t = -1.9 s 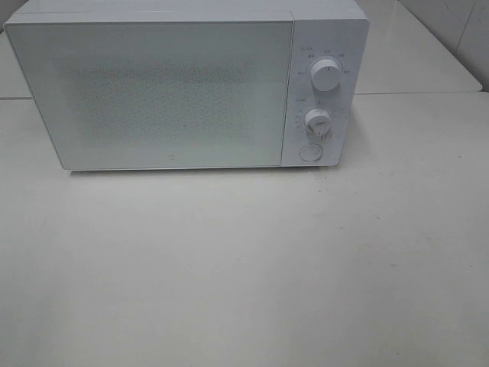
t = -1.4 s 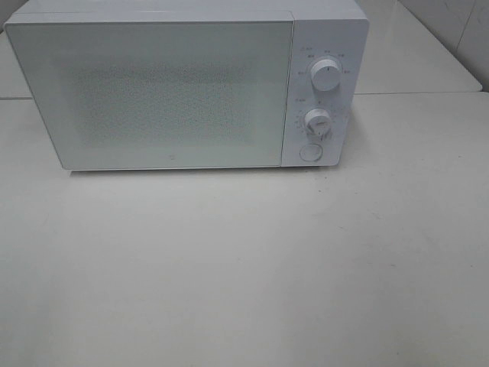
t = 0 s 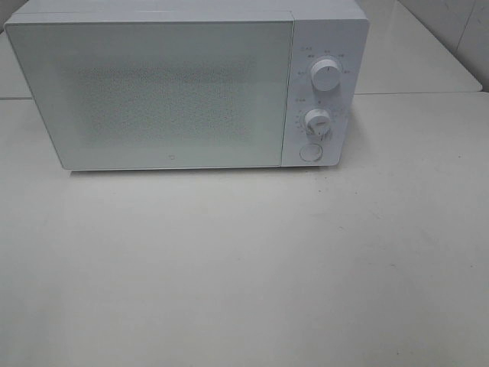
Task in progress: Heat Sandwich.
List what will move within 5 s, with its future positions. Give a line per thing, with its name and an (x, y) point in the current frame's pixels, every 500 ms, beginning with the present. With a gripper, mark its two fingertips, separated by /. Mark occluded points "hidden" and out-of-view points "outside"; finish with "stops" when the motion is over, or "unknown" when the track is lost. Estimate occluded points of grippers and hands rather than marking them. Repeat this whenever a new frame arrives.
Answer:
black robot gripper: outside outside outside outside outside (402, 135)/(428, 132) (361, 156)/(385, 157) (328, 173)/(350, 177) (332, 162)/(352, 169) (343, 154)/(348, 171) (348, 165)/(351, 178)

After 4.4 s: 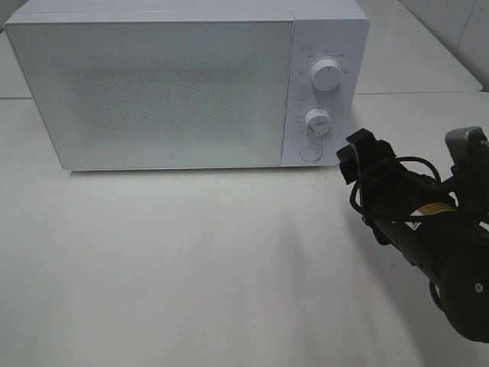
white microwave door: (160, 95) (160, 95) (160, 95) (160, 95) (160, 95) (160, 95) (160, 95) (160, 95) (138, 136) (93, 170) (83, 176)
black robot gripper: (342, 151)/(347, 170) (347, 163)/(351, 177) (348, 173)/(350, 183) (327, 172)/(327, 180) (318, 155)/(318, 162) (313, 150)/(313, 157) (312, 149)/(312, 156) (308, 148)/(308, 155) (306, 148)/(306, 154) (306, 148)/(306, 154) (309, 144)/(309, 152)

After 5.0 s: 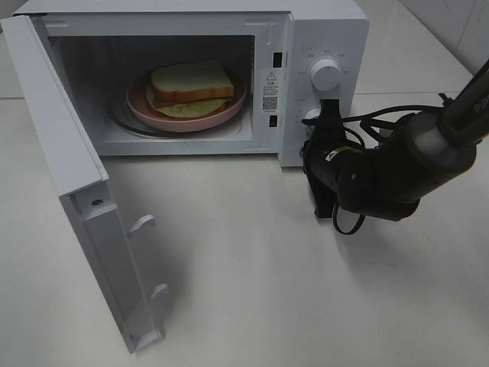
black robot gripper: (309, 144)/(309, 152) (311, 151)/(312, 158) (312, 157)/(315, 164) (311, 169)/(318, 175) (312, 183)/(324, 190) (313, 196)/(330, 205) (333, 213)/(364, 222) (346, 223)/(383, 229) (342, 193)/(378, 197) (319, 169)/(353, 172) (271, 155)/(302, 158)

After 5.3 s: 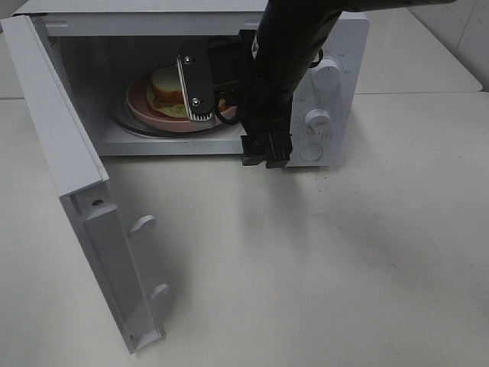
pink plate: (186, 101) (186, 101) (186, 101) (186, 101) (188, 99) (189, 98) (189, 101) (187, 108) (187, 114) (183, 119) (192, 127)
sandwich: (190, 89) (190, 89) (190, 89) (190, 89) (191, 89) (192, 90) (192, 93) (191, 101) (190, 108) (187, 113) (197, 120)
black robot gripper: (246, 147)/(275, 149) (226, 138)/(243, 146) (206, 129)/(212, 143) (206, 119)/(210, 134) (210, 115)/(212, 127) (209, 116)/(211, 123) (209, 119)/(210, 125) (212, 124)/(214, 130) (217, 129)/(220, 134) (223, 133)/(225, 138) (240, 142)/(243, 148)

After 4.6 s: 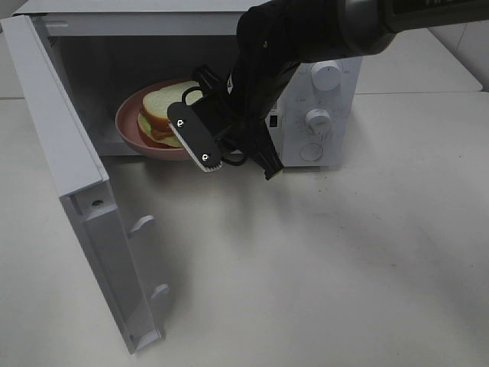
pink plate: (182, 120) (195, 129) (207, 138) (220, 148) (271, 167) (329, 177) (400, 172) (450, 160) (482, 146) hidden hidden
sandwich: (186, 114) (200, 122) (213, 130) (226, 138) (280, 156) (339, 166) (409, 162) (456, 150) (483, 138) hidden hidden
black robot gripper: (224, 134)/(226, 139) (244, 144)/(247, 150) (265, 154)/(268, 161) (286, 164)/(289, 172) (343, 186)/(345, 195) (405, 200)/(407, 210) (466, 196)/(467, 206) (487, 183)/(487, 193) (487, 171)/(487, 180) (487, 182)/(487, 191) (487, 199)/(487, 208)

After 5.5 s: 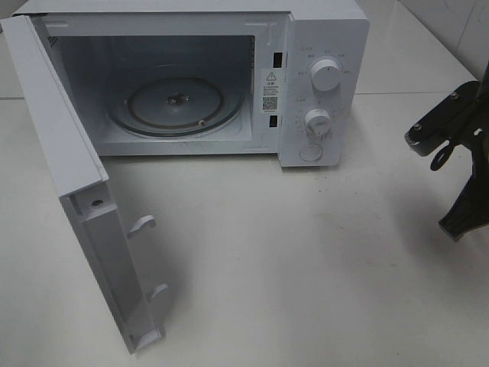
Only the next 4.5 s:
black robot gripper: (487, 191)/(487, 200) (487, 202)/(487, 211) (486, 215)/(485, 224) (477, 226)/(474, 235) (472, 227)/(465, 239) (474, 228)/(458, 247) (473, 222)/(447, 239) (478, 217)/(452, 227) (487, 216)/(471, 225) outside

